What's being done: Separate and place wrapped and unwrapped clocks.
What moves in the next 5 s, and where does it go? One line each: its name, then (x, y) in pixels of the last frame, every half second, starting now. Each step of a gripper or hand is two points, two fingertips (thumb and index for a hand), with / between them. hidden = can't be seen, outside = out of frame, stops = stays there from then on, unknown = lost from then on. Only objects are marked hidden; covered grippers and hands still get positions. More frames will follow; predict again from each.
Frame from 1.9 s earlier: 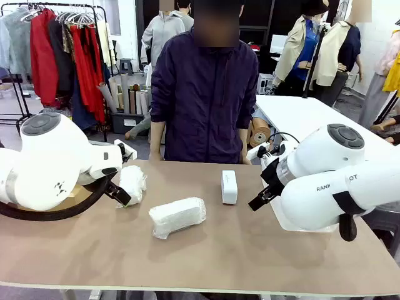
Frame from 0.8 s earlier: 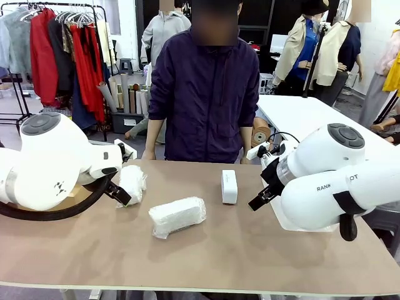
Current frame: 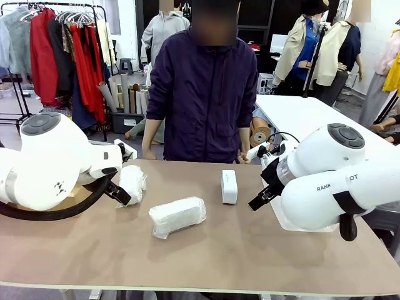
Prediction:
hand on the left: (156, 159)/(153, 166) (157, 158)/(156, 163) (160, 159)/(158, 165) (163, 160)/(159, 167) (164, 161)/(159, 168) (163, 161)/(159, 168) (163, 161)/(159, 168) (163, 161)/(159, 168) (162, 161)/(159, 168) (160, 161)/(156, 168) (155, 160)/(152, 168)
hand on the right: (238, 157)/(241, 163) (237, 160)/(241, 164) (237, 161)/(240, 166) (236, 163)/(239, 169) (236, 163)/(238, 170) (236, 163)/(238, 170) (236, 164)/(238, 171) (235, 163)/(237, 171) (234, 163)/(236, 171) (233, 163)/(237, 169) (235, 152)/(239, 158)
robot's left gripper: (126, 202)/(106, 189) (129, 208)/(110, 194) (123, 190)/(110, 176) (112, 159)/(113, 142) (97, 144)/(104, 128) (97, 142)/(104, 127) (91, 144)/(98, 129) (78, 137)/(89, 123) stops
robot's right gripper: (270, 194)/(251, 208) (260, 198)/(242, 213) (261, 182)/(248, 197) (258, 151)/(252, 165) (266, 129)/(264, 144) (268, 127)/(268, 143) (273, 130)/(275, 145) (275, 121)/(279, 132) stops

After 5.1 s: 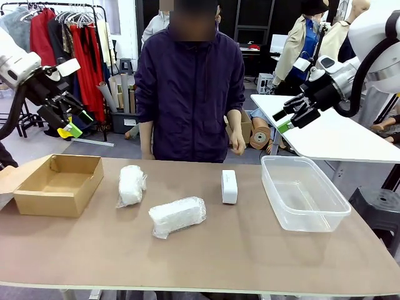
hand on the right: (235, 149)/(240, 155) (221, 141)/(229, 154) (217, 140)/(225, 154) stops
robot's right gripper: (274, 120)/(279, 130) (274, 120)/(279, 130) (274, 120)/(279, 130) (274, 120)/(279, 130) (274, 120)/(279, 130) (274, 120)/(279, 130) (274, 120)/(279, 130) (269, 121)/(274, 131) (251, 124)/(249, 131) (251, 137)/(242, 144) (247, 151)/(231, 162)

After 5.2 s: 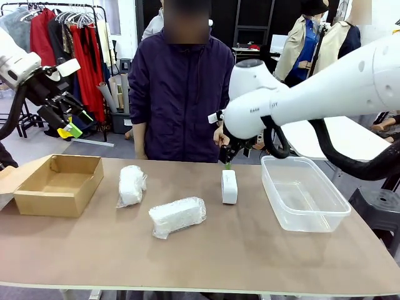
white rectangular clock: (229, 187) (229, 187) (229, 187) (229, 187) (229, 187) (229, 187) (230, 187) (233, 187) (234, 179) (231, 164) (226, 152)
hand on the right: (216, 141)/(224, 156) (216, 141)/(224, 156) (216, 142)/(224, 156) (217, 142)/(224, 156) outside outside outside (214, 152)/(220, 159) outside outside outside
robot's right gripper: (246, 157)/(228, 168) (244, 161)/(225, 171) (247, 166)/(225, 173) (244, 176)/(219, 176) (244, 186)/(219, 186) (243, 187)/(220, 186) (241, 189)/(222, 188) (239, 189)/(227, 188) (241, 183)/(228, 182) (237, 163)/(223, 164) (232, 147)/(218, 150)

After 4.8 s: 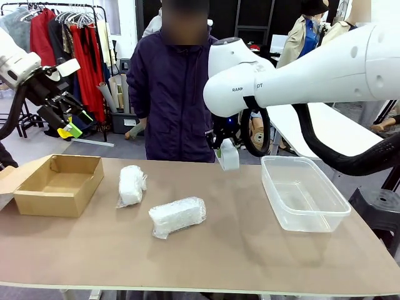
white rectangular clock: (227, 154) (226, 149) (225, 145) (224, 146) (221, 141) (219, 129) (219, 123) (220, 121) (220, 119) (220, 117) (224, 121)
robot's right gripper: (233, 153)/(219, 155) (231, 144)/(217, 147) (232, 144)/(218, 147) (231, 145)/(218, 148) (228, 139)/(214, 142) (227, 128)/(213, 131) (227, 120)/(213, 123) (229, 114)/(215, 117) (228, 115)/(214, 118) (228, 115)/(214, 118) (229, 118)/(216, 121)

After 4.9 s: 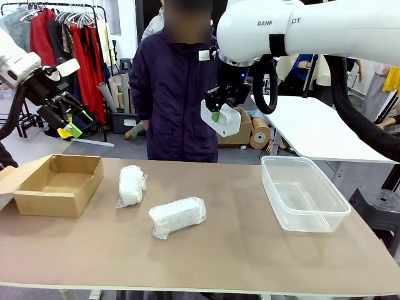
white rectangular clock: (221, 118) (238, 132) (284, 153) (301, 155) (302, 156) (302, 164) (300, 169) (298, 174) (297, 183) (296, 191) (295, 194)
robot's right gripper: (228, 116)/(215, 119) (247, 133)/(234, 135) (295, 156)/(281, 157) (311, 155)/(297, 155) (310, 157)/(296, 157) (310, 165)/(296, 165) (308, 170)/(295, 170) (304, 175)/(291, 175) (305, 184)/(292, 184) (303, 193)/(290, 193) (302, 195)/(288, 194)

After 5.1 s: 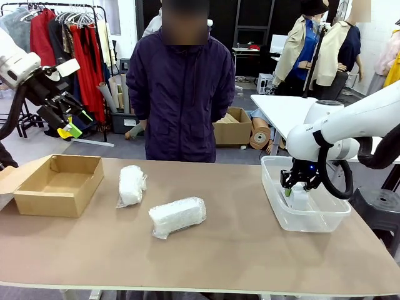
robot's right gripper: (303, 196)/(288, 195) (312, 191)/(287, 190) (314, 186)/(288, 183) (313, 187)/(288, 185) (318, 166)/(297, 170) (312, 136)/(303, 148) (300, 127)/(308, 141) (295, 114)/(307, 129) (292, 112)/(303, 123) stops

